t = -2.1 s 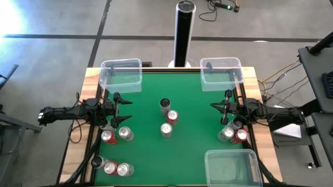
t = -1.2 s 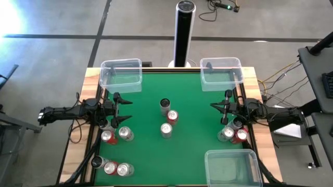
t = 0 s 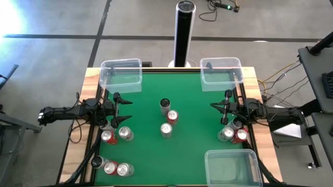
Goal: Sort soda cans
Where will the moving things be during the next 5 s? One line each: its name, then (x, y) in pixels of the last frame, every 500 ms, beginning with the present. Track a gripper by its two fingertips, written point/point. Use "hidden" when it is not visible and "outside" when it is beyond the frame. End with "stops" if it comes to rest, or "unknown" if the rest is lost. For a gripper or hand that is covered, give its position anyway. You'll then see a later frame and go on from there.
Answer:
clear plastic bin: (222, 74) (222, 74) (222, 74) (222, 74) (222, 74) (222, 74) (222, 74) (221, 75) (201, 72) (182, 77) (170, 79)
left gripper: (133, 103)/(132, 116) (133, 103)/(132, 116) (133, 103)/(132, 116) (133, 103)/(132, 116) (133, 103)/(132, 116) (133, 103)/(132, 116) (133, 102)/(132, 115) (130, 94)/(129, 96) (126, 89)/(125, 90) (119, 78)/(119, 82) (112, 76)/(119, 79)
right gripper: (210, 104)/(210, 105) (210, 104)/(210, 105) (210, 104)/(210, 105) (216, 100)/(216, 101) (217, 91)/(217, 93) (215, 74)/(214, 80) (214, 62)/(214, 70) (210, 70)/(210, 72) (208, 71)/(207, 72) (192, 79)/(190, 80) (182, 83)/(180, 83)

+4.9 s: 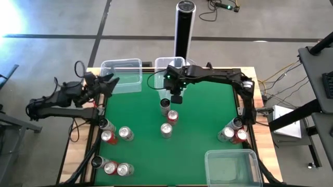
clear plastic bin: (121, 76) (121, 76) (121, 76) (121, 76) (124, 75) (130, 76) (133, 78) stops
left gripper: (113, 74)/(119, 78) (108, 83)/(118, 86) (107, 78)/(115, 83) (113, 78)/(119, 81) (120, 75)/(124, 77) (128, 71)/(130, 72) (133, 72)/(135, 73) (136, 73)/(138, 74) (136, 73)/(139, 74) (135, 71)/(143, 74) (133, 66)/(141, 72)
right gripper: (182, 83)/(181, 83) (182, 83)/(180, 83) (186, 83)/(180, 83) (190, 81)/(181, 80) (198, 76)/(187, 74) (204, 68)/(193, 66) (208, 75)/(197, 71) (211, 80)/(201, 76) (210, 81)/(200, 76) (211, 82)/(201, 77) (214, 88)/(206, 85)

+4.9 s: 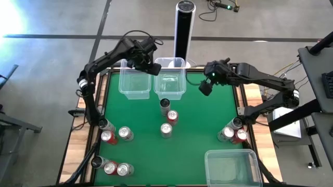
clear plastic bin: (233, 169) (233, 169) (233, 169) (233, 169) (233, 169) (233, 169) (233, 169) (211, 173) (189, 138) (195, 87) (207, 57)
left gripper: (133, 66)/(144, 70) (134, 69)/(128, 79) (137, 90)/(141, 98) (141, 101)/(142, 109) (139, 109)/(139, 117) (139, 116)/(138, 124) (141, 118)/(137, 127) (135, 117)/(131, 126) (128, 116)/(122, 125) (126, 103)/(123, 113) (127, 86)/(127, 96)
right gripper: (215, 85)/(206, 78) (211, 103)/(207, 114) (208, 127)/(206, 138) (207, 139)/(207, 150) (202, 148)/(203, 158) (201, 160)/(204, 169) (206, 167)/(208, 171) (199, 169)/(199, 171) (190, 136)/(190, 138) (197, 98)/(196, 100) (208, 77)/(207, 77)

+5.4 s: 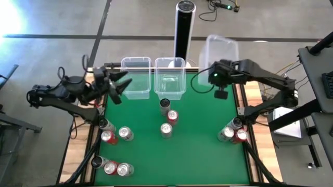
clear plastic bin: (219, 61) (213, 76) (207, 79) stops
silver can with black top: (165, 106) (165, 106) (165, 106) (165, 106) (165, 106) (165, 106) hidden (165, 106) hidden hidden (202, 78)
left gripper: (129, 72)/(132, 79) (137, 72)/(142, 78) (139, 72)/(145, 78) (138, 76)/(143, 82) (135, 80)/(138, 88) (136, 88)/(137, 98) (137, 99)/(136, 109) (133, 105)/(131, 114) (136, 96)/(135, 106) (139, 88)/(139, 97) (142, 80)/(143, 89)
right gripper: (217, 78)/(215, 78) (212, 91)/(210, 91) (207, 94)/(204, 94) (207, 94)/(201, 94) (195, 97)/(189, 102) (175, 101)/(174, 113) (167, 99)/(168, 111) (169, 97)/(170, 104) (188, 79)/(191, 86) (199, 69)/(204, 76) (200, 72)/(207, 78)

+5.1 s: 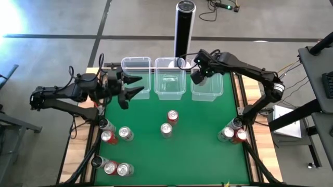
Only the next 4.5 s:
silver can with black top: (234, 125) (234, 125) (234, 125) (234, 125) (234, 125) (234, 125) (233, 125) (233, 125) (227, 121) (219, 115)
left gripper: (143, 78)/(144, 87) (142, 74)/(144, 82) (141, 74)/(143, 82) (141, 74)/(144, 82) (145, 76)/(148, 85) (150, 81)/(152, 90) (153, 82)/(155, 91) (155, 83)/(158, 92) (155, 78)/(157, 87) (154, 71)/(155, 80)
right gripper: (200, 72)/(207, 78) (199, 77)/(207, 84) (200, 75)/(209, 82) (209, 75)/(218, 83) (222, 88)/(231, 95) (226, 103)/(236, 108) (228, 111)/(237, 115) (230, 118)/(239, 123) (225, 115)/(233, 121) (220, 109)/(225, 117)

